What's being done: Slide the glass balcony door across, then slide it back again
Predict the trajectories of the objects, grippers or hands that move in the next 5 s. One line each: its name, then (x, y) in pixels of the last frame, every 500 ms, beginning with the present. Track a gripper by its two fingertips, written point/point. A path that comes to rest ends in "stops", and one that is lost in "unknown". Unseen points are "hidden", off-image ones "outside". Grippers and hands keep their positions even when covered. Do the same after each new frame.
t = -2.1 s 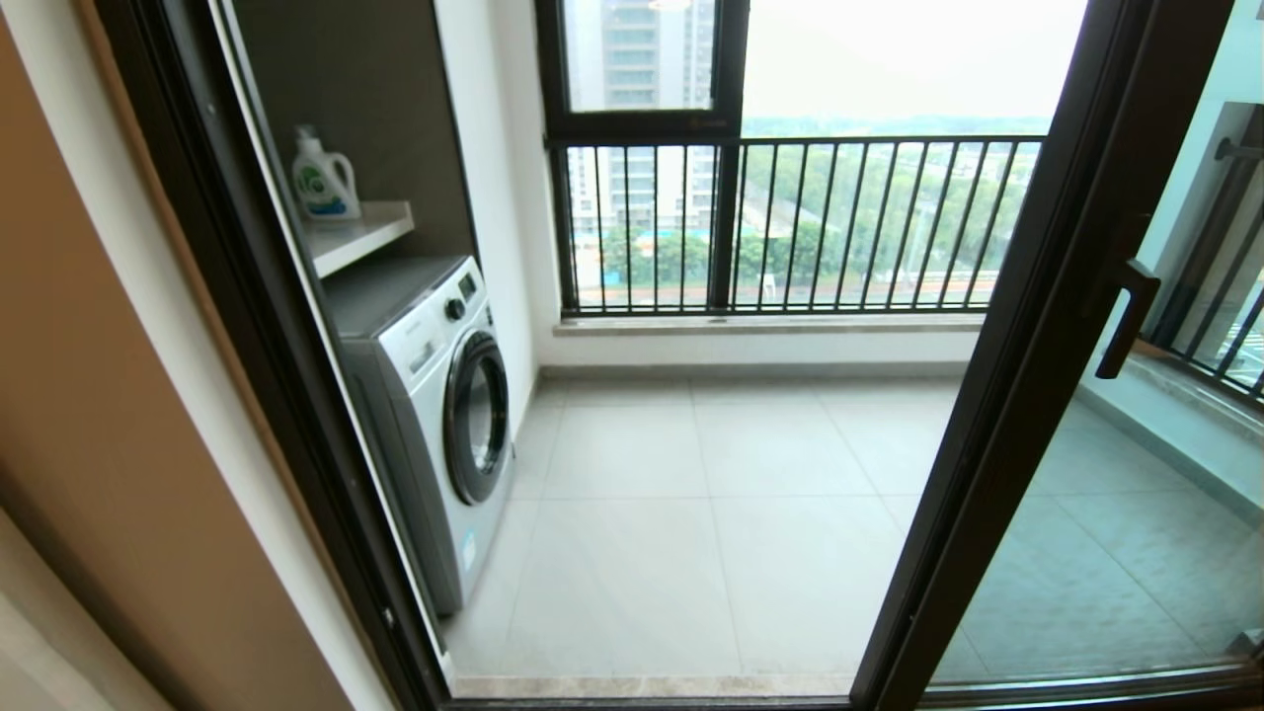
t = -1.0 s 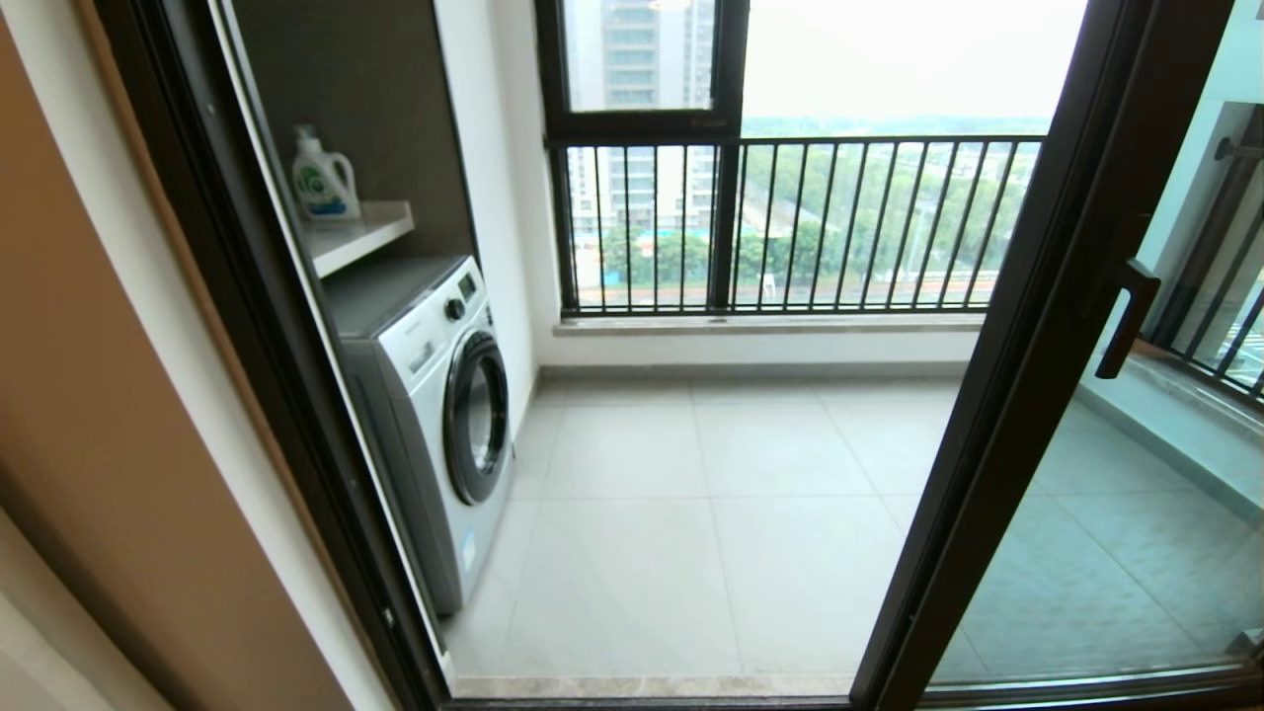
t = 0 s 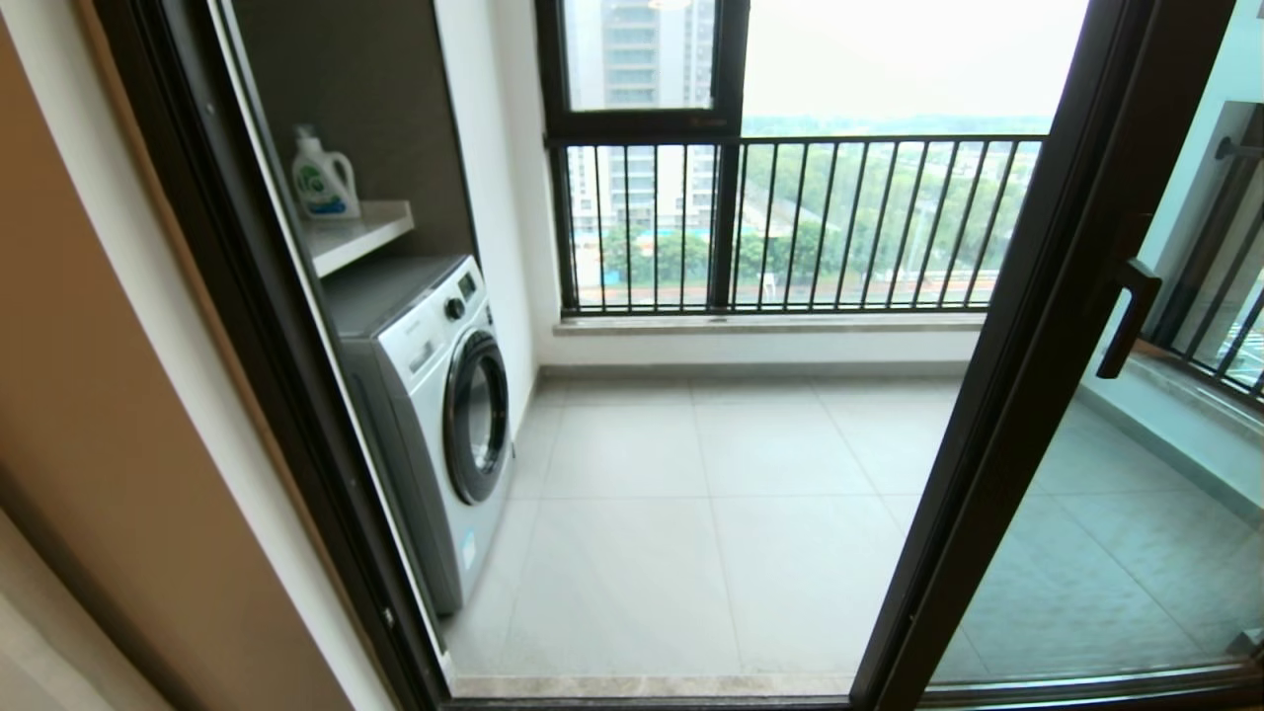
dark-framed sliding glass door: (1126, 395) (1126, 395) (1126, 395) (1126, 395) (1126, 395) (1126, 395) (1124, 395) (1117, 393) (1110, 391) (1086, 385) (1064, 379)
right gripper: outside outside outside outside (1191, 282)/(1195, 275) (1138, 277)/(1142, 269) (1123, 277)/(1127, 269) (1103, 279)/(1107, 271) (1082, 282)/(1086, 275) (1034, 303)/(1038, 295) (988, 320)/(992, 312)

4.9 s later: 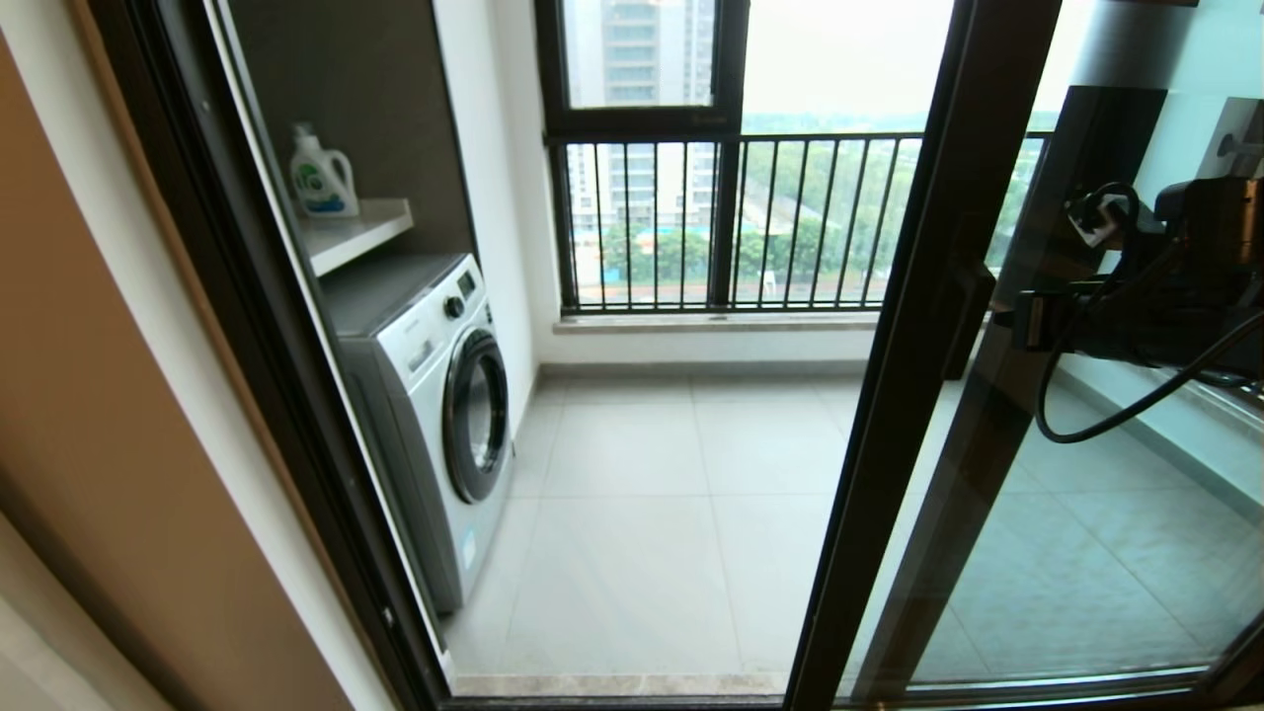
dark-framed sliding glass door: (1065, 379) (1057, 377) (1053, 375) (1053, 375) (1053, 375) (1053, 375) (1052, 375) (1047, 375) (1035, 372) (1018, 367) (1003, 363)
right gripper: (991, 320)/(995, 312) (968, 317)/(972, 310) (961, 313)/(965, 305) (978, 305)/(982, 297) (995, 297)/(999, 289) (983, 287)/(987, 279) (943, 282)/(947, 274) (927, 286)/(931, 278) (899, 289)/(903, 281) (859, 292)/(863, 284) (828, 294)/(831, 286)

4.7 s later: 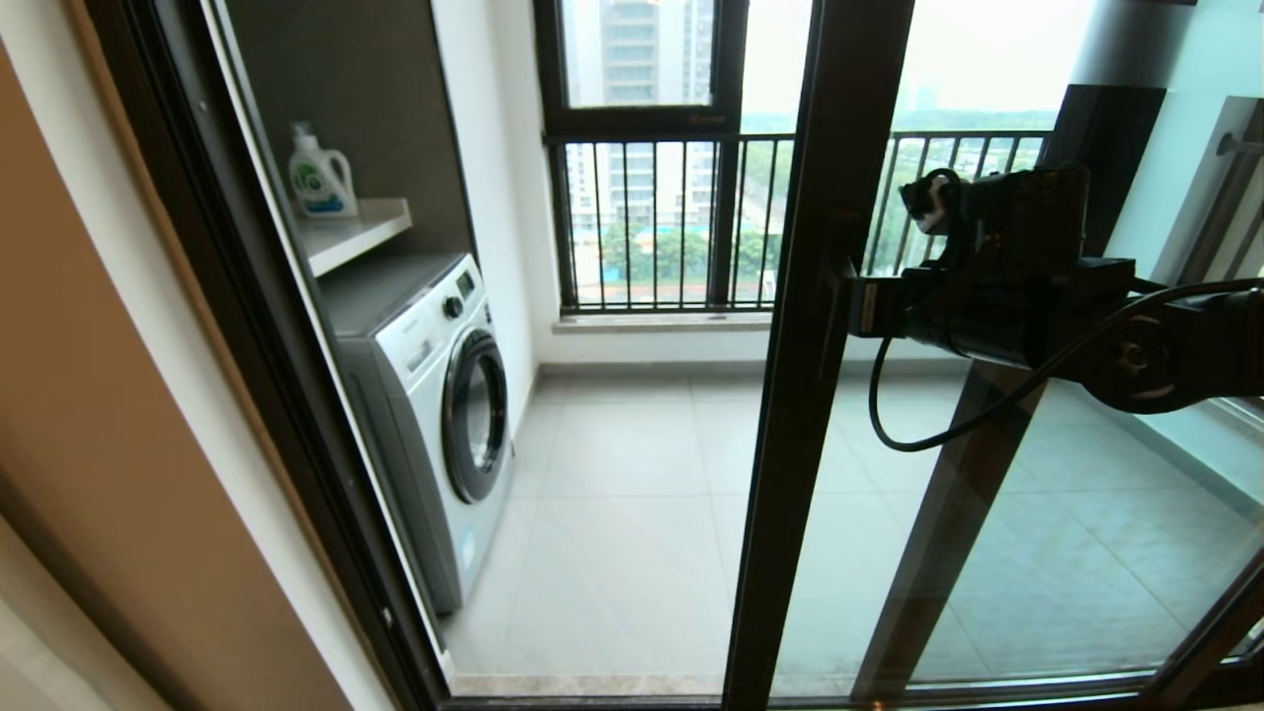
dark-framed sliding glass door: (1009, 365) (998, 362) (994, 360) (993, 359) (990, 358) (980, 355) (961, 351) (944, 346) (932, 344) stops
right gripper: (839, 294)/(843, 286) (817, 294)/(821, 286) (810, 299)/(814, 292) (802, 311)/(806, 303) (792, 307)/(796, 299) (770, 305)/(774, 297) (731, 308)/(735, 300) (704, 310)/(708, 302) (719, 308)/(723, 300) (970, 301)/(977, 292) outside

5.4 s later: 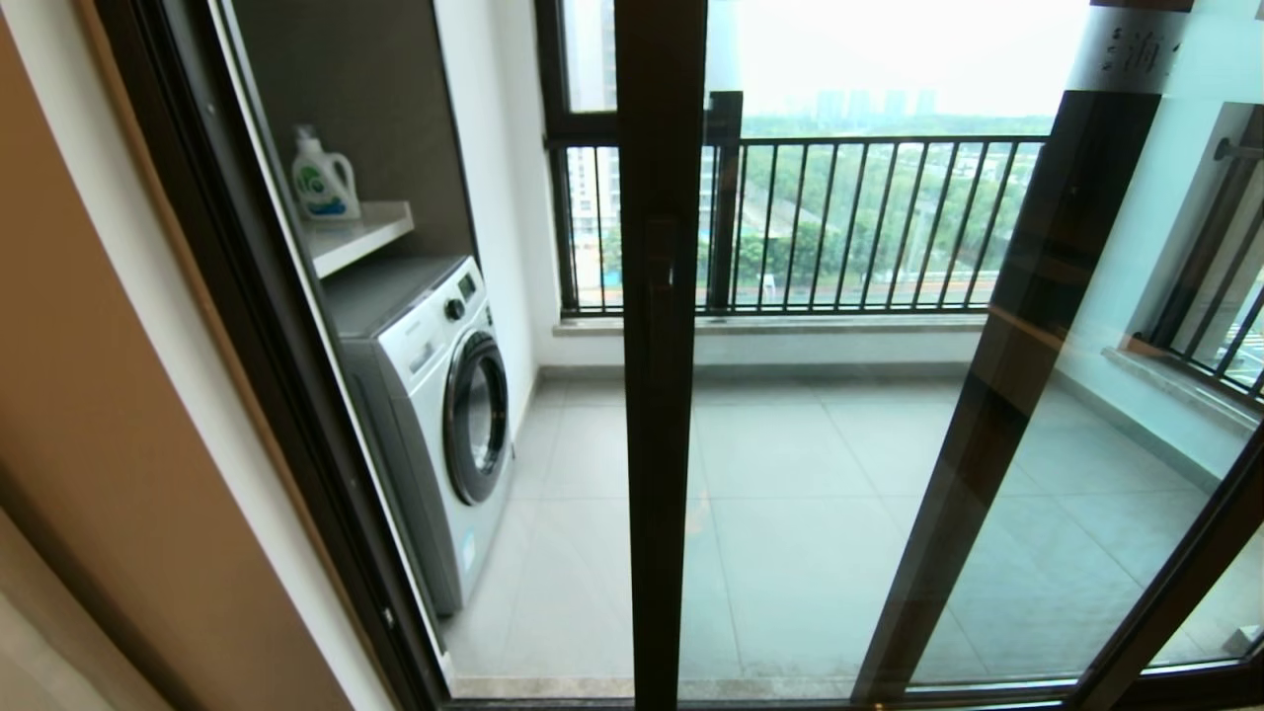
left gripper: outside outside outside outside outside outside outside outside (354, 275)/(359, 282) (471, 260)/(477, 267) (620, 249)/(627, 254)

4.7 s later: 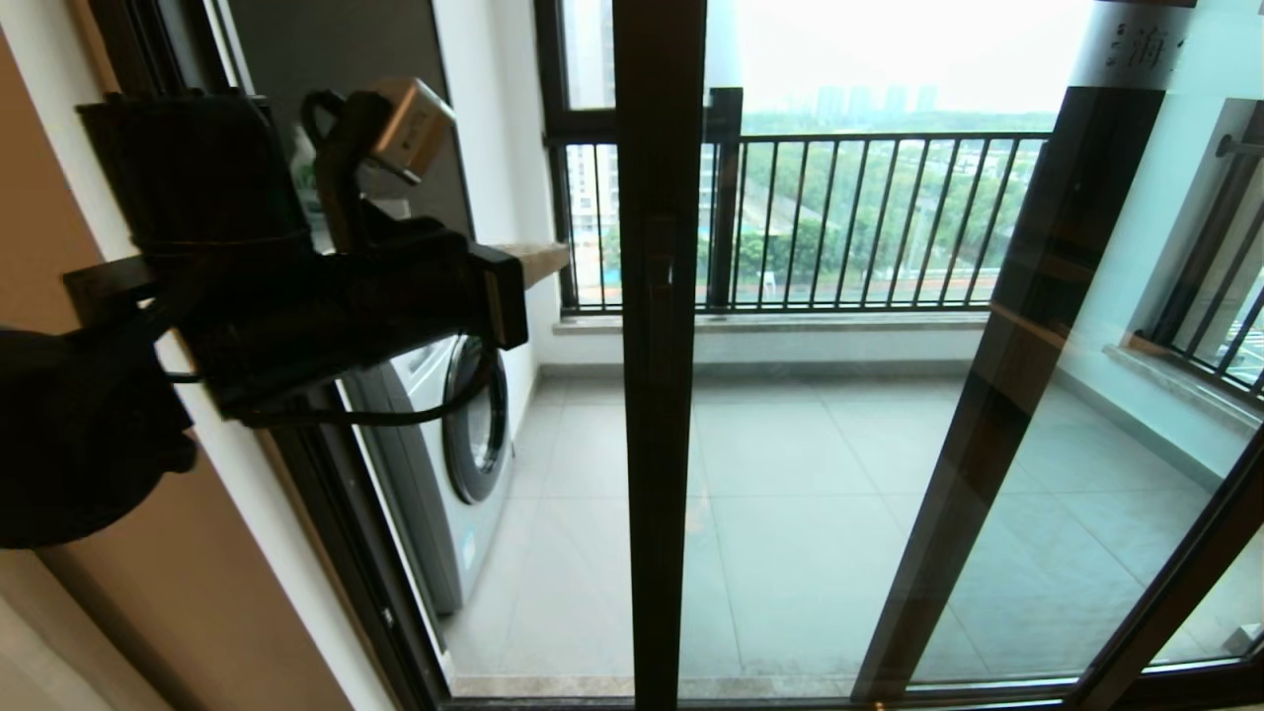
dark-framed sliding glass door: (932, 344) (932, 344) (932, 344) (932, 344) (932, 344) (932, 344) (932, 344) (930, 344) (928, 344) (913, 339) (893, 336)
left gripper: (563, 249)/(569, 255) (662, 250)/(675, 254) (642, 269)/(735, 275) (596, 282)/(753, 287) (592, 289)/(739, 293) (598, 290)/(726, 294) (648, 290)/(675, 292) (650, 292)/(674, 294) (642, 292)/(666, 294) (614, 290)/(638, 292) (587, 286)/(618, 286)

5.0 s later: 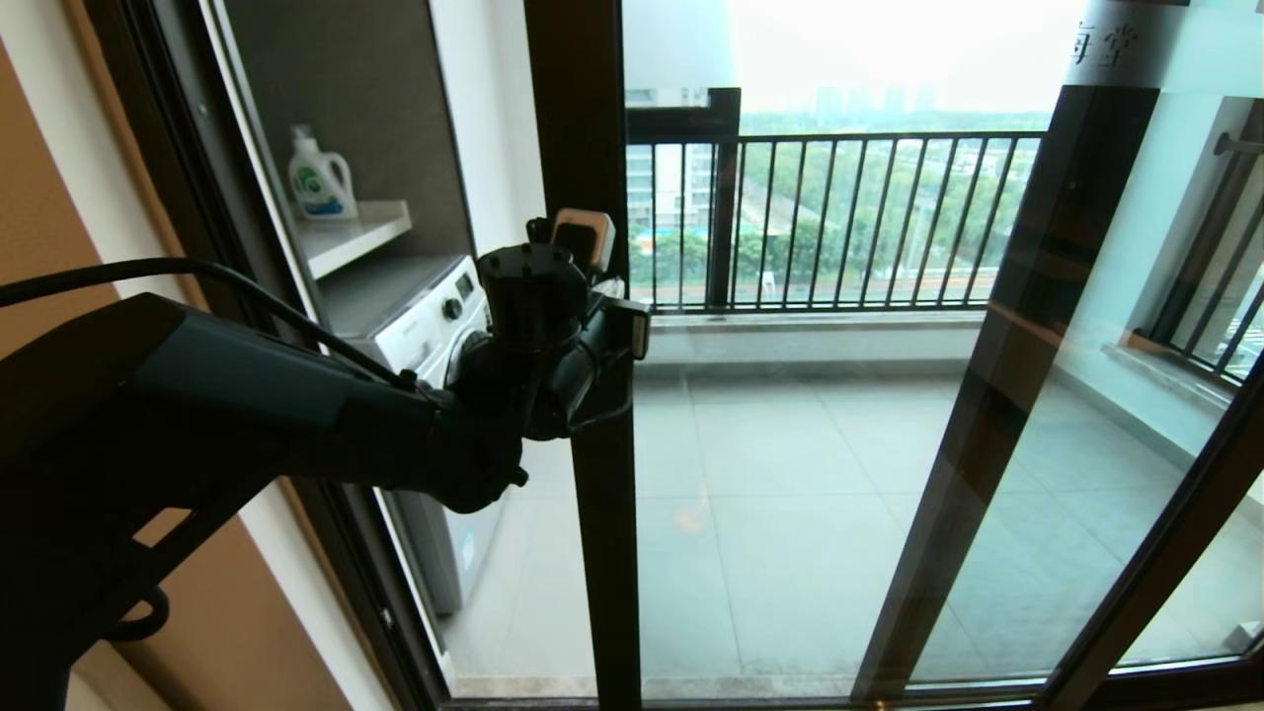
dark-framed sliding glass door: (893, 336) (868, 331) (851, 329) (839, 327) (830, 325) (823, 324) (804, 322) (779, 321) (756, 319) (741, 318) (725, 318)
left gripper: (587, 286)/(618, 286) (538, 276)/(565, 276) (506, 279)/(531, 279) (483, 288)/(507, 288) (465, 292)/(490, 292) (453, 291)/(478, 291) (421, 287)/(446, 287) (382, 294)/(408, 294) (347, 295)/(372, 295) (327, 296)/(353, 296) (304, 298)/(330, 298)

